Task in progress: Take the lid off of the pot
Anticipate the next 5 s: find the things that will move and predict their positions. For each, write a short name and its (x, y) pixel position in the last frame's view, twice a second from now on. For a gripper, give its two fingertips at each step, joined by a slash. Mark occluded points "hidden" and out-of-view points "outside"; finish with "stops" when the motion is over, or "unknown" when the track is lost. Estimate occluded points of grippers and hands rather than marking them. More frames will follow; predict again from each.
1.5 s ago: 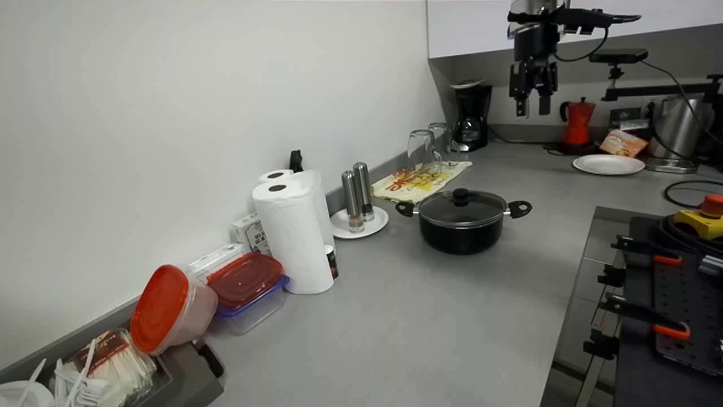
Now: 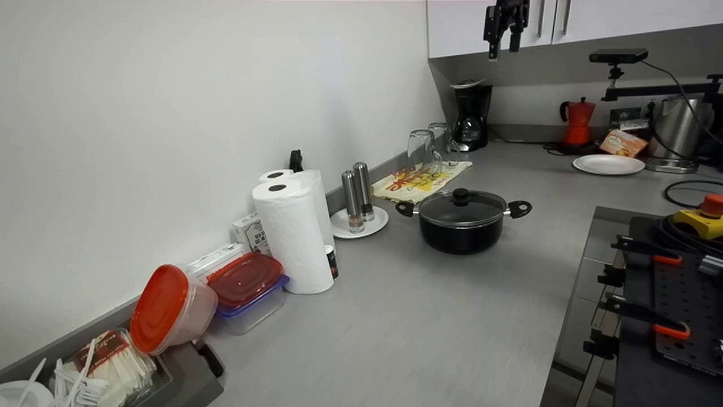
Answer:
gripper: (514, 52)/(495, 62) (506, 48)/(487, 58) (508, 64)/(490, 76) (511, 73)/(494, 85) (480, 56)/(460, 64) (440, 74)/(418, 78) (451, 126)/(430, 133) (467, 146)/(445, 154) (471, 162)/(450, 171) (476, 165)/(454, 175) (465, 170)/(443, 179)

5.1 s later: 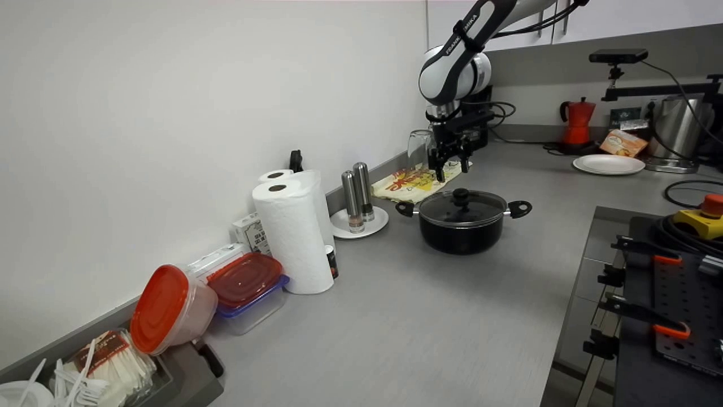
glass pot lid with black knob: (462, 207) (462, 207) (462, 207) (462, 207) (462, 207) (462, 207) (462, 207) (461, 206) (455, 194) (445, 173) (432, 155)
gripper: (465, 173)/(444, 183) (470, 180)/(448, 190) (471, 182)/(450, 192) (476, 185)/(454, 196) (475, 186)/(454, 196) (473, 186)/(452, 197) (475, 190)/(454, 201) (472, 195)/(460, 201) (471, 195)/(460, 200) (458, 169)/(447, 174) (444, 143)/(434, 147)

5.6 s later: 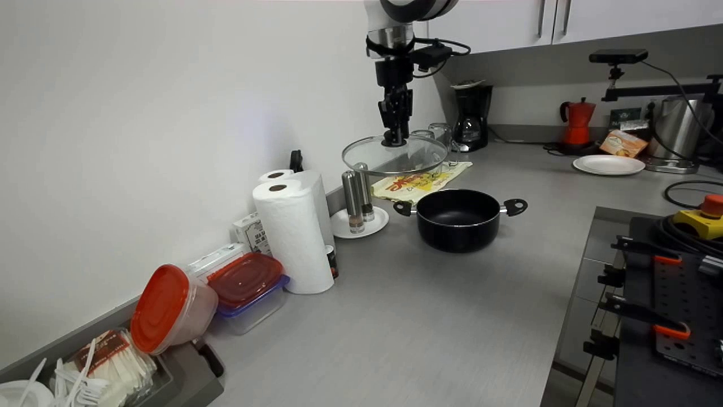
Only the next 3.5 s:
glass pot lid with black knob: (395, 153) (380, 198) (390, 250) (405, 298) (419, 345) (422, 353) stops
gripper: (404, 138)/(397, 144) (386, 176)/(382, 186) (401, 227)/(399, 239) (404, 286)/(401, 302) (425, 324)/(422, 342) (434, 335)/(432, 354) (433, 336)/(431, 352) (433, 327)/(429, 355)

